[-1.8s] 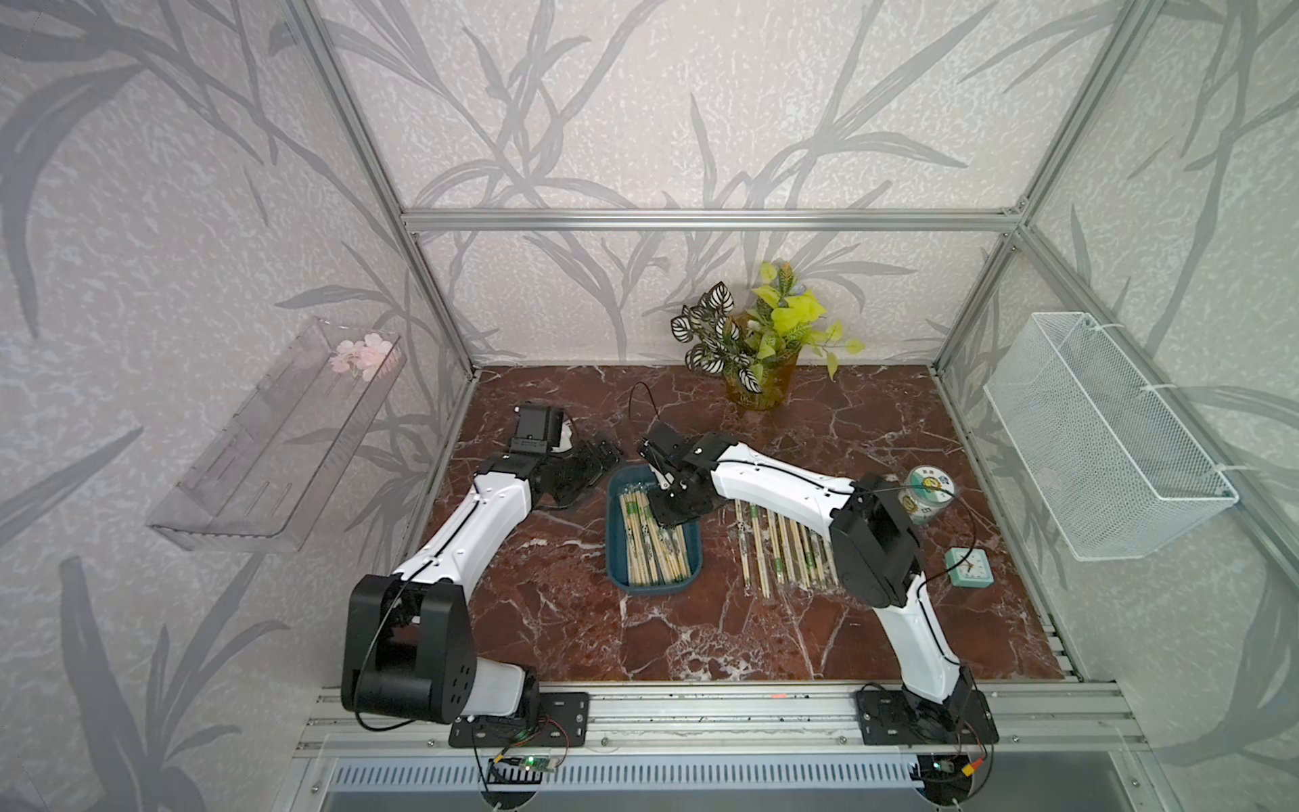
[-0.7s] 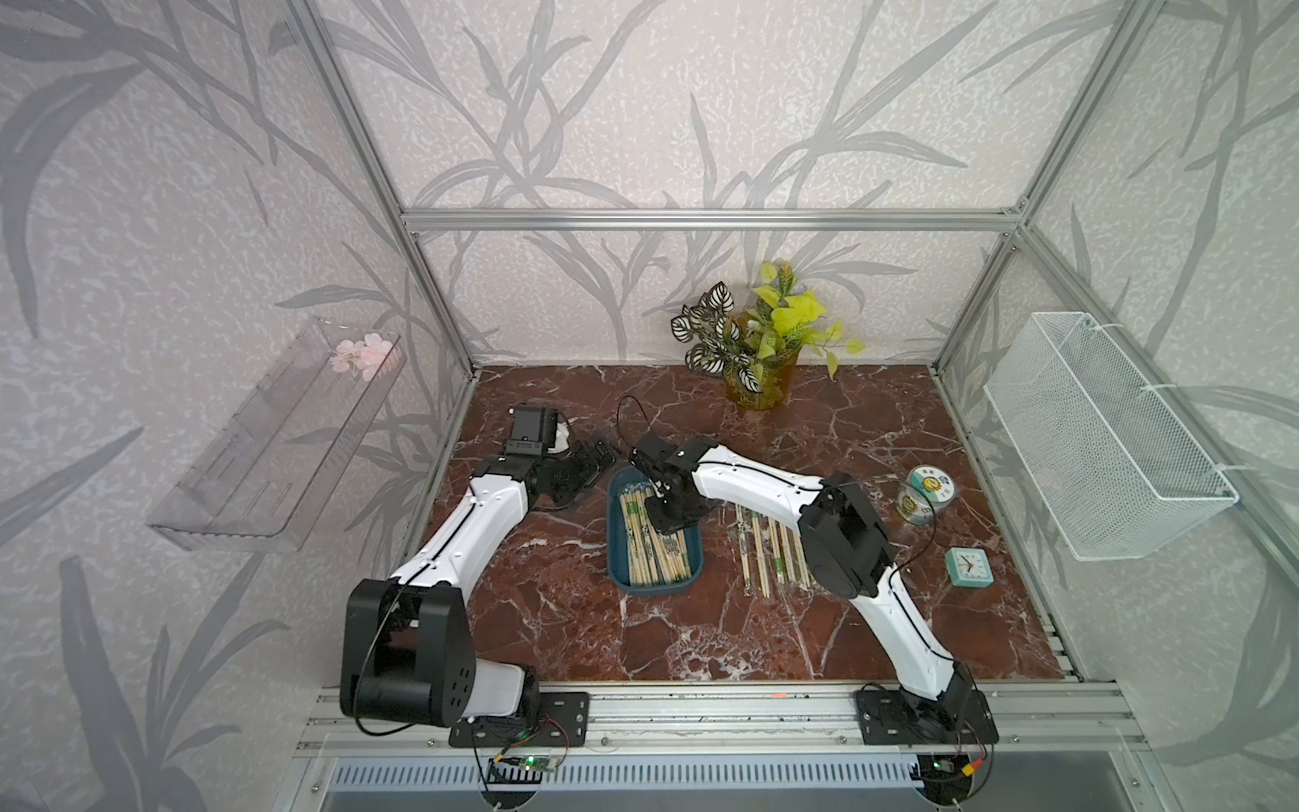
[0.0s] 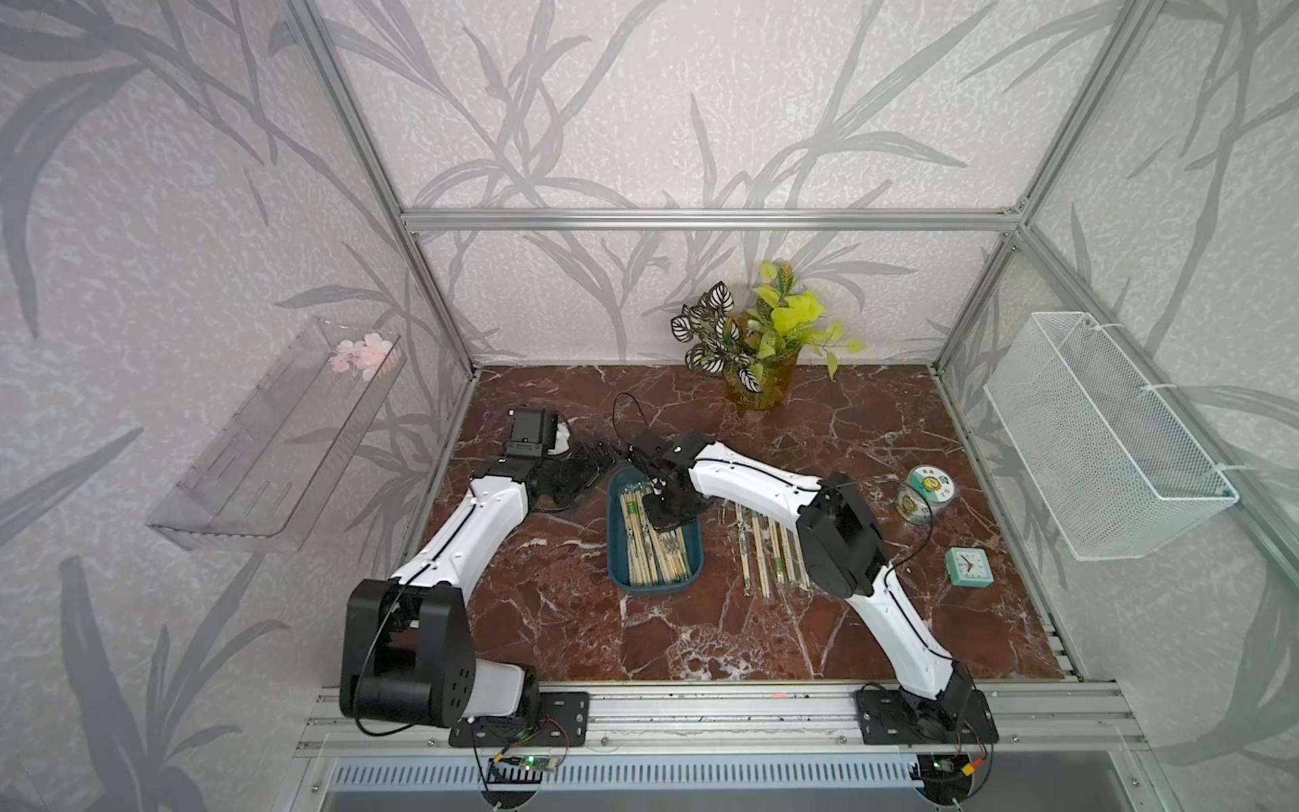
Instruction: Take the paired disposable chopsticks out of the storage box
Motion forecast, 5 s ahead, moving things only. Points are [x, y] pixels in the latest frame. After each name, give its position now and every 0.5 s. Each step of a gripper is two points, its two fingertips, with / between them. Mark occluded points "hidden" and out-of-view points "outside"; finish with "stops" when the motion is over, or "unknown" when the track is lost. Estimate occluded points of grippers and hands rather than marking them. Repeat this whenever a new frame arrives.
wrapped chopstick pair: [672, 534] [686, 528] [715, 525] [729, 533] stops
robot's left gripper: [593, 491]/[624, 456] [596, 491]/[627, 455] [605, 492]/[636, 457] [622, 495]/[655, 462] [629, 497]/[662, 465] [623, 495]/[658, 463] [600, 490]/[632, 455] [591, 492]/[622, 456] [589, 497]/[619, 460] stops
robot's right gripper: [667, 525]/[672, 524] [674, 507]/[676, 506] [711, 482]/[713, 482] [722, 517]/[724, 517] [722, 519]/[733, 518] [705, 494]/[717, 493] [659, 502]/[676, 498] [667, 517]/[681, 512] stops

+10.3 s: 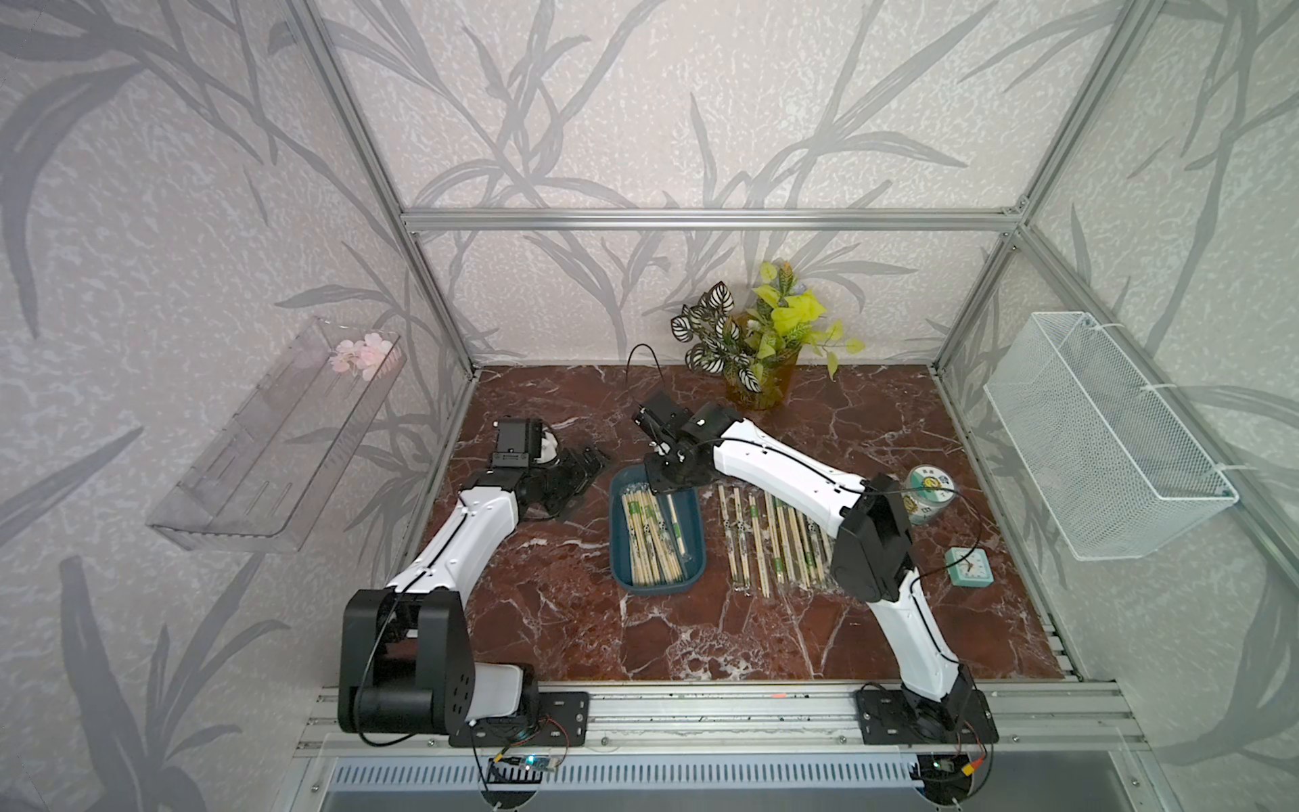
wrapped chopstick pair: [674, 514] [718, 514] [747, 533] stops
robot's left gripper: [586, 497]/[614, 460] [610, 502]/[641, 467] [630, 506]/[663, 474] [630, 503]/[663, 470] [629, 498]/[662, 465] [595, 494]/[626, 457] [586, 495]/[616, 458] stops
robot's right gripper: [665, 483]/[667, 483] [722, 482]/[725, 482] [743, 511]/[745, 511] [744, 517]/[751, 516] [734, 502]/[747, 501] [667, 495]/[685, 492] [655, 517]/[672, 513] [660, 524]/[674, 519] [663, 522]/[669, 520] [662, 519]/[666, 517] [641, 521]/[657, 518]

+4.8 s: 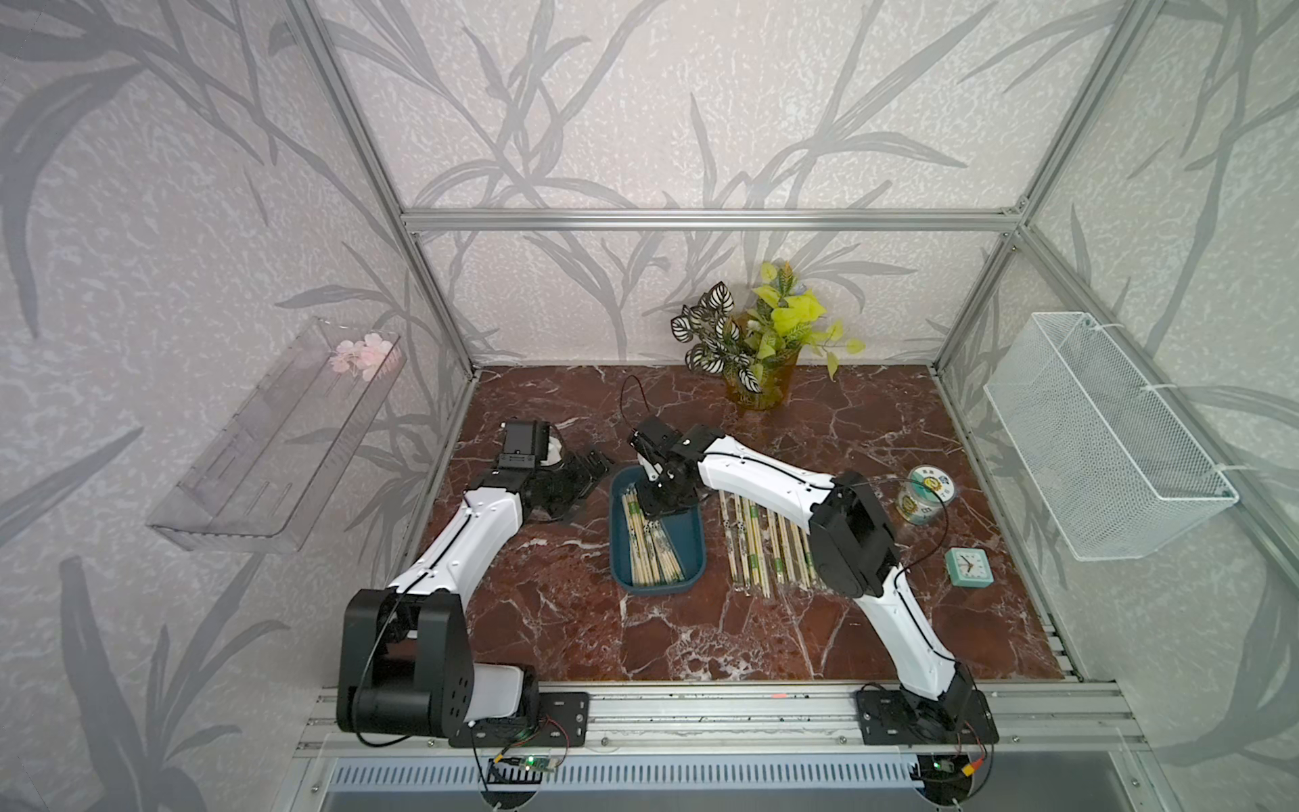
wrapped chopstick pair: [662, 530] [668, 534] [668, 534] [669, 534] [668, 532] [665, 530] [663, 527] [662, 527] [664, 530] [676, 516] [696, 497]
robot's right gripper: [644, 516]/[658, 513] [651, 518]/[664, 514] [663, 519]/[676, 515] [664, 521]/[669, 519] [668, 516]/[668, 516] [667, 502]/[668, 502] [663, 489]/[664, 488] [649, 502]/[670, 498] [659, 512]/[660, 512] [661, 491]/[661, 491] [691, 457]/[692, 457]

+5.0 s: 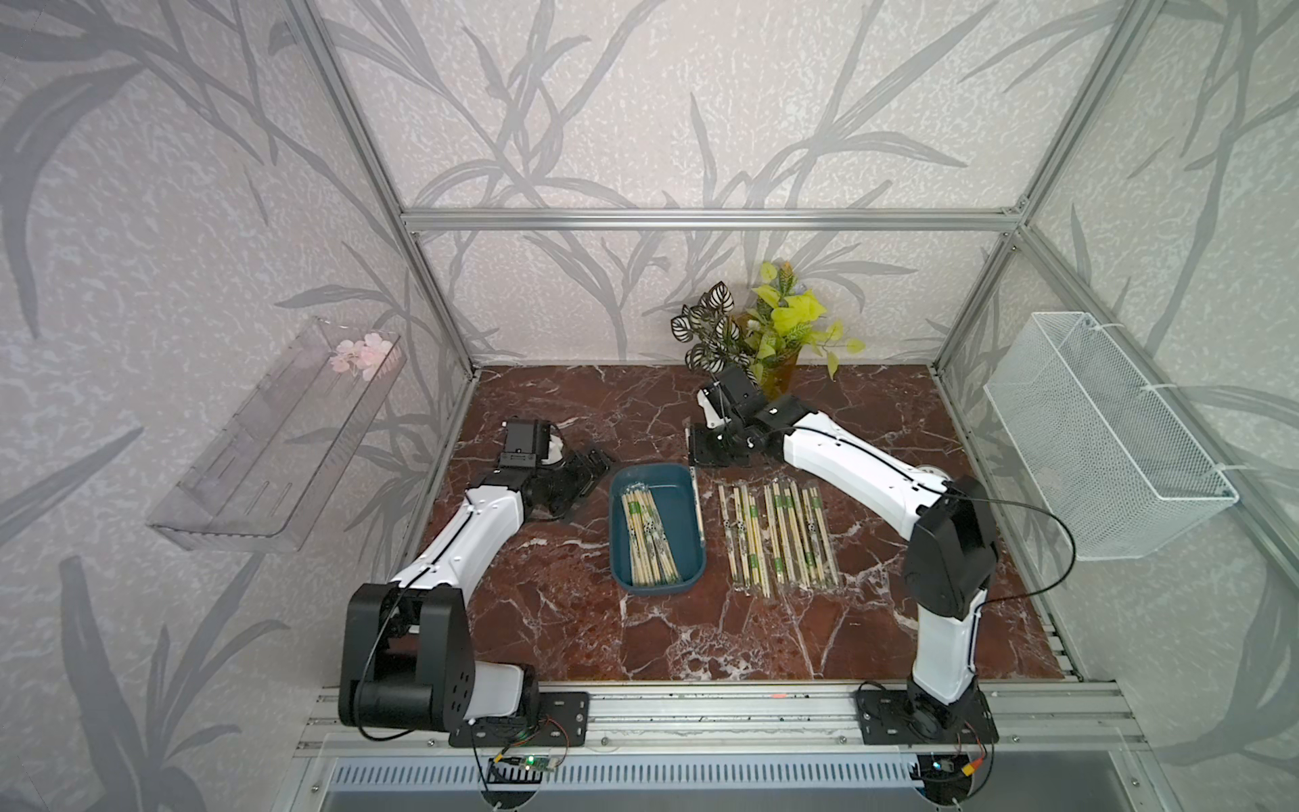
wrapped chopstick pair: [696, 497] [730, 521] [722, 544] stops
wrapped chopstick pair: [660, 536] [660, 536] [660, 536] [660, 536] [660, 536] [660, 536] [660, 536] [660, 536] [664, 532] [667, 520] [686, 504]
robot's right gripper: [691, 457]/[692, 457] [724, 496]/[724, 496] [715, 515]/[719, 515] [697, 497]/[713, 499] [642, 502]/[658, 500] [650, 529]/[663, 525] [649, 531]/[659, 528] [651, 530]/[656, 528] [653, 530]/[653, 530] [653, 517]/[654, 517] [676, 490]/[677, 490]

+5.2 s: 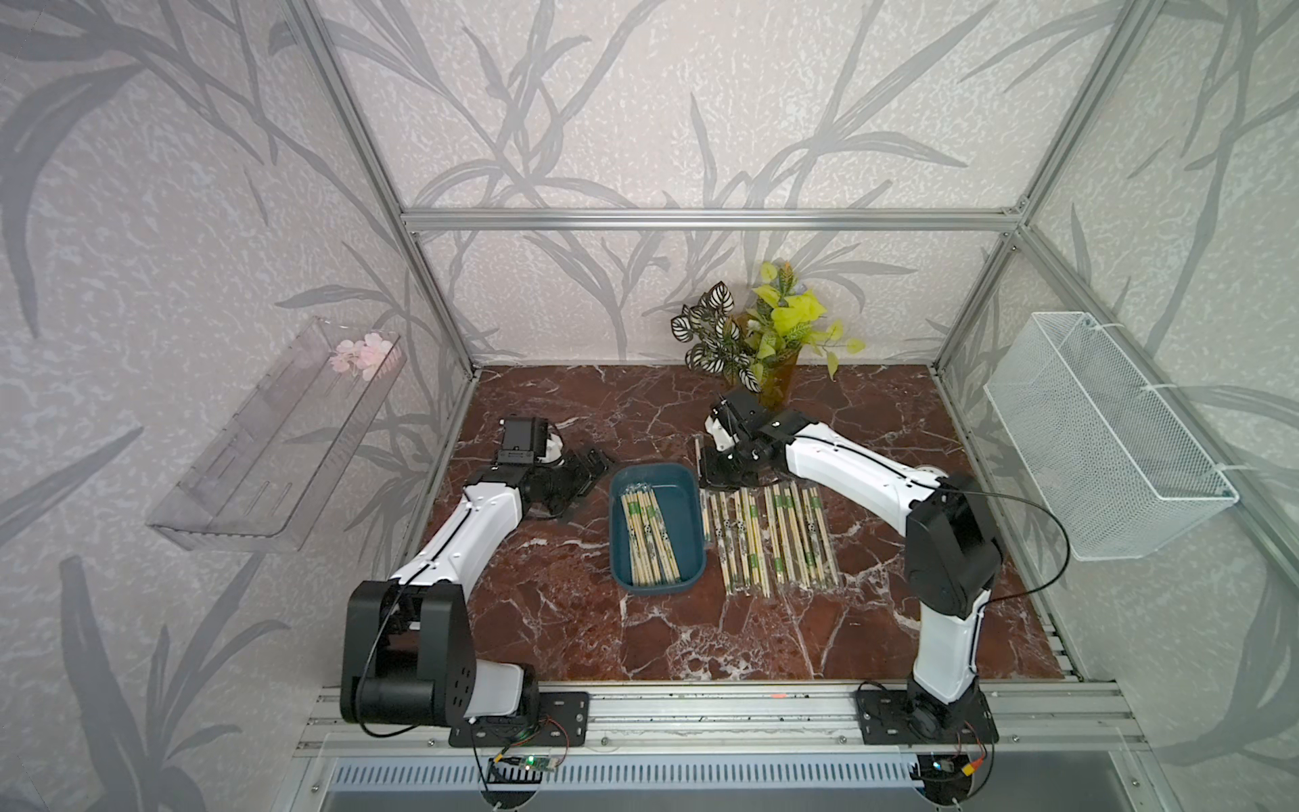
wrapped chopstick pair: [702, 495] [718, 524] [708, 540] stops
robot's right gripper: [701, 485]/[702, 485] [718, 515]/[719, 515] [703, 527]/[716, 527] [688, 529]/[703, 529] [674, 504]/[690, 503] [638, 521]/[653, 517] [641, 529]/[654, 525] [644, 532]/[656, 528] [642, 531]/[651, 528] [642, 533]/[644, 532] [648, 516]/[650, 516]

